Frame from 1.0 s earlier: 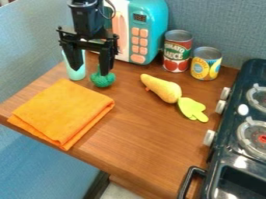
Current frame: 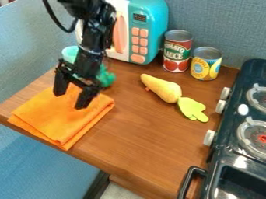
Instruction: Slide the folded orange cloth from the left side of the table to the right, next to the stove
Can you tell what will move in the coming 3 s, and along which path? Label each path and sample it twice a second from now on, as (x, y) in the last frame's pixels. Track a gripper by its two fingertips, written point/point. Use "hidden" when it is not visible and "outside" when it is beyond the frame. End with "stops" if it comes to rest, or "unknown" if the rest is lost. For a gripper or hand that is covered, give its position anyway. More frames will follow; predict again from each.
folded orange cloth: (62, 113) (66, 115) (70, 116) (103, 124) (138, 133) (142, 137) (139, 137)
black robot gripper: (58, 96)/(79, 109) (59, 105)/(80, 116) (61, 114)/(82, 123) (94, 124)/(116, 133) (128, 132)/(152, 142) (129, 132)/(155, 142) (119, 120)/(147, 128)

